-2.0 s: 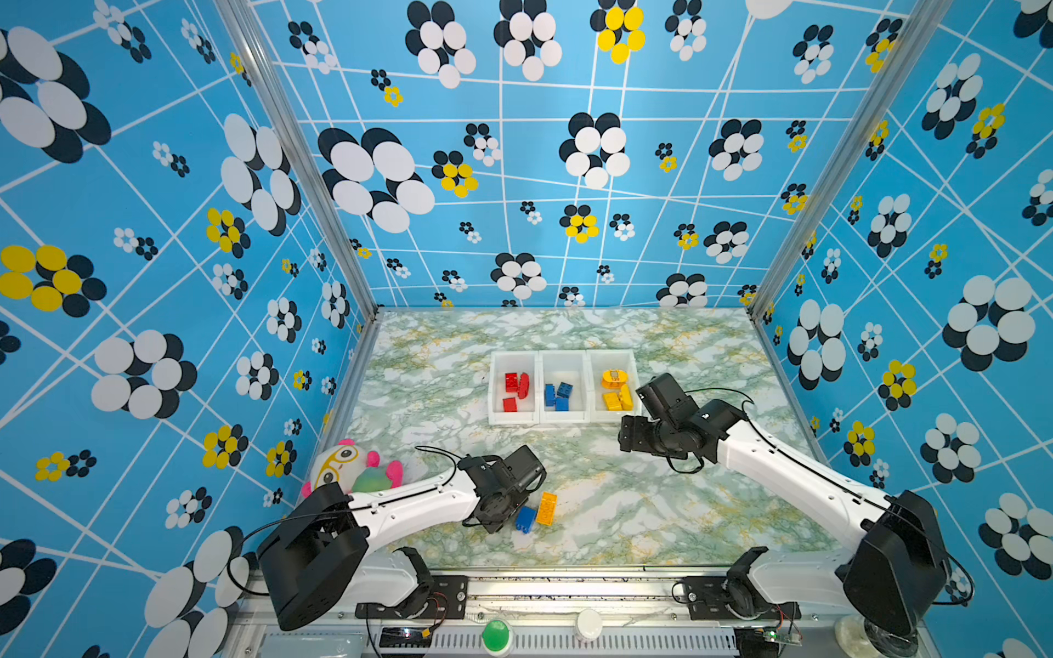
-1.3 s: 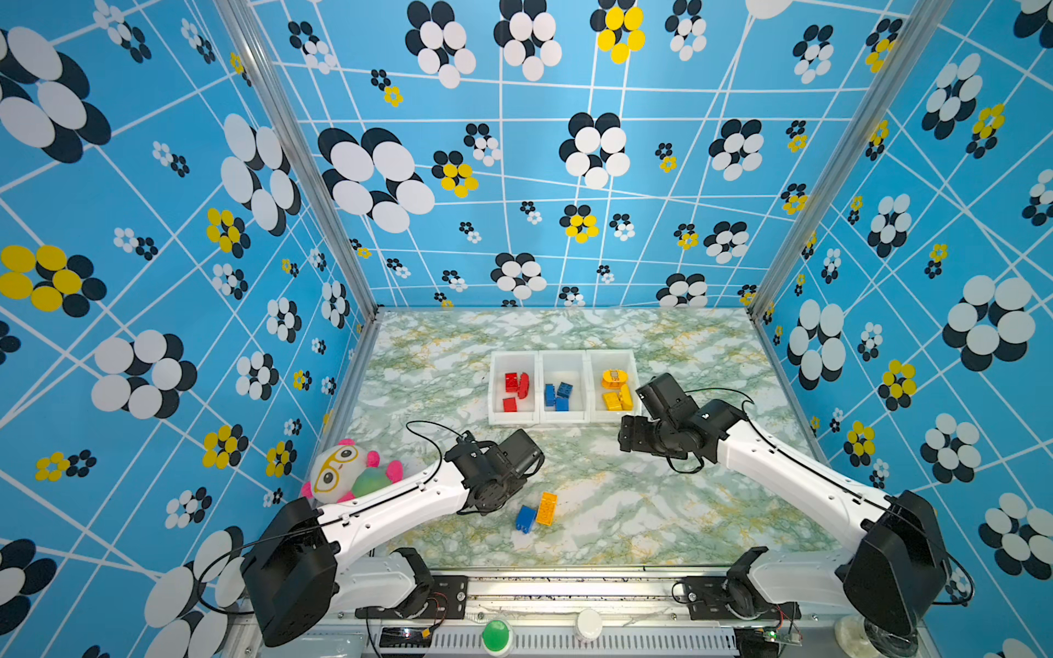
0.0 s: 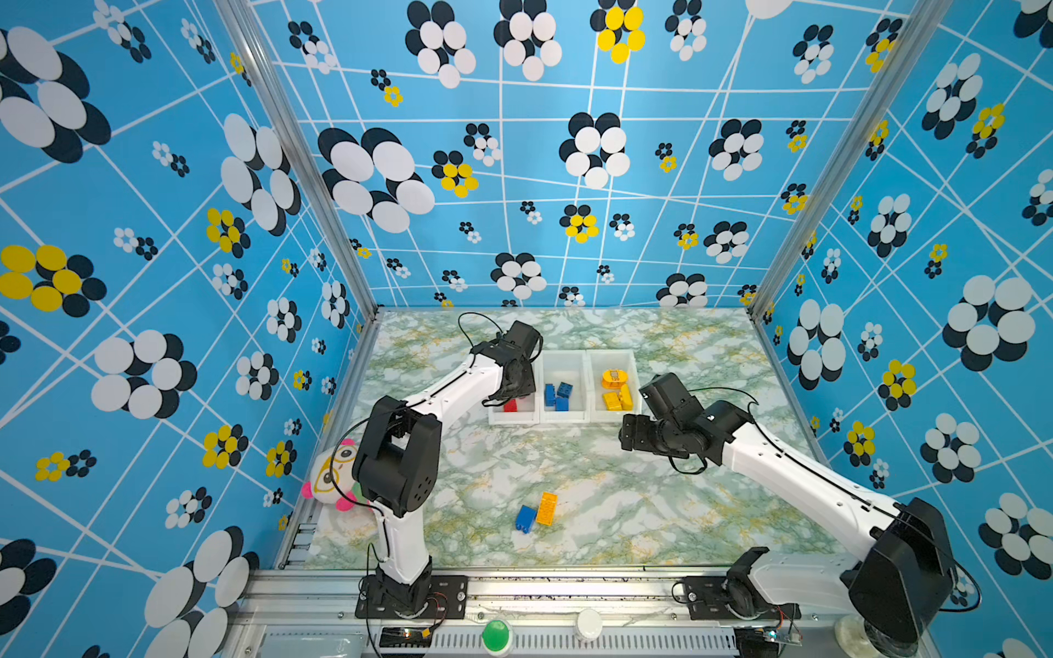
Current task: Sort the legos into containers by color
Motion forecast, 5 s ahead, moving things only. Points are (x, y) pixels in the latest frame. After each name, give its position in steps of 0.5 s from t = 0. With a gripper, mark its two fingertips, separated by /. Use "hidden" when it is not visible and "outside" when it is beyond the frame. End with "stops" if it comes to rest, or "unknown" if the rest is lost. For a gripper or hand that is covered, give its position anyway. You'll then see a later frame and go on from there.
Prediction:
yellow lego brick: (546, 508) (546, 508) (546, 508) (546, 508) (546, 508) (546, 508) (546, 508) (546, 508) (561, 491) (580, 469) (598, 447)
robot's left gripper: (509, 390)/(521, 388) (502, 391)/(522, 388) (501, 389)/(525, 385) (497, 413)/(525, 407) (484, 437)/(516, 429) (474, 450)/(506, 439) (466, 454)/(498, 442) stops
robot's right gripper: (620, 436)/(658, 441) (620, 436)/(658, 441) (620, 436)/(658, 442) (614, 440)/(651, 445) (569, 468)/(606, 470) (535, 483)/(571, 485) (532, 491)/(564, 491) (536, 501)/(564, 501) (542, 501)/(556, 501) (547, 495)/(561, 495) (584, 444)/(598, 445)

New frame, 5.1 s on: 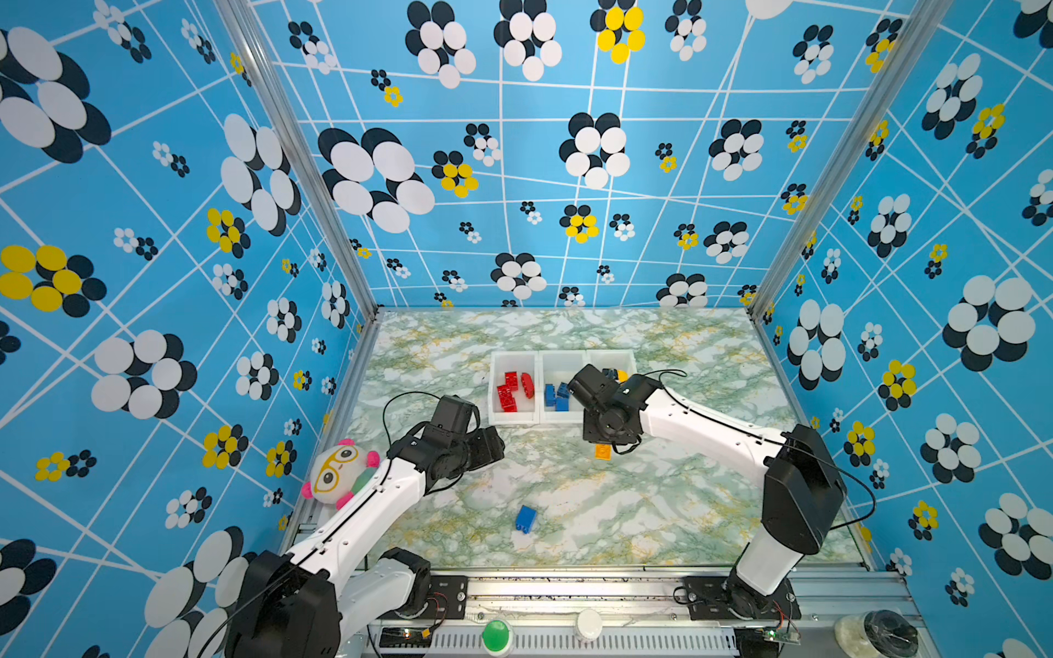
yellow lego brick: (602, 443) (613, 394) (608, 390) stops
robot's left gripper: (473, 459)/(504, 446) (478, 466)/(511, 453) (482, 468)/(514, 456) (485, 480)/(520, 472) (489, 500)/(526, 501) (499, 505)/(534, 514) (507, 510)/(537, 522) (514, 512)/(538, 522) (521, 514)/(535, 519) (537, 489)/(551, 493) (549, 442)/(563, 445)
robot's right gripper: (596, 432)/(610, 433) (612, 383)/(626, 383) (602, 377)/(621, 376) (597, 377)/(622, 377) (602, 394)/(636, 397) (614, 432)/(650, 438) (615, 438)/(653, 446) (616, 446)/(655, 455) stops

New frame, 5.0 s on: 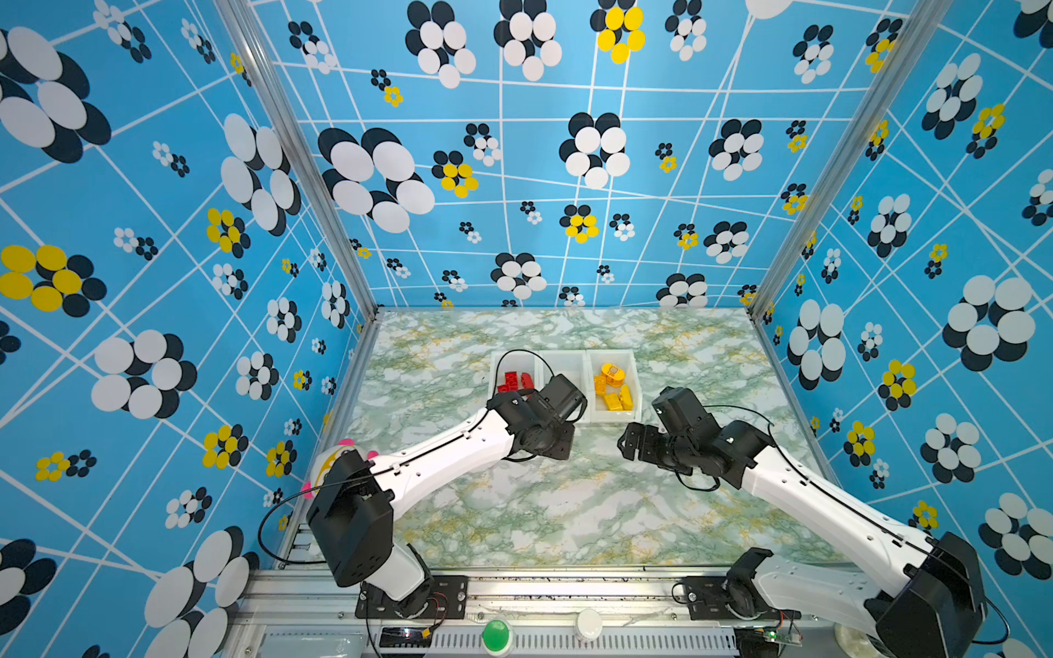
robot's left gripper: (549, 442)/(563, 445) (558, 397)/(572, 399) (562, 371)/(575, 373) (558, 365)/(571, 367) (550, 364)/(575, 368) (541, 365)/(573, 369) (517, 380)/(555, 385) (472, 401)/(515, 402) (434, 406)/(476, 402) (418, 400)/(460, 397) (417, 398)/(458, 397)
robot's right gripper: (619, 444)/(658, 455) (619, 443)/(658, 454) (621, 441)/(660, 453) (622, 440)/(661, 452) (622, 440)/(660, 453) (624, 439)/(663, 450) (629, 427)/(670, 434) (643, 420)/(684, 422) (664, 401)/(706, 403) (678, 403)/(719, 403) (679, 392)/(720, 393)

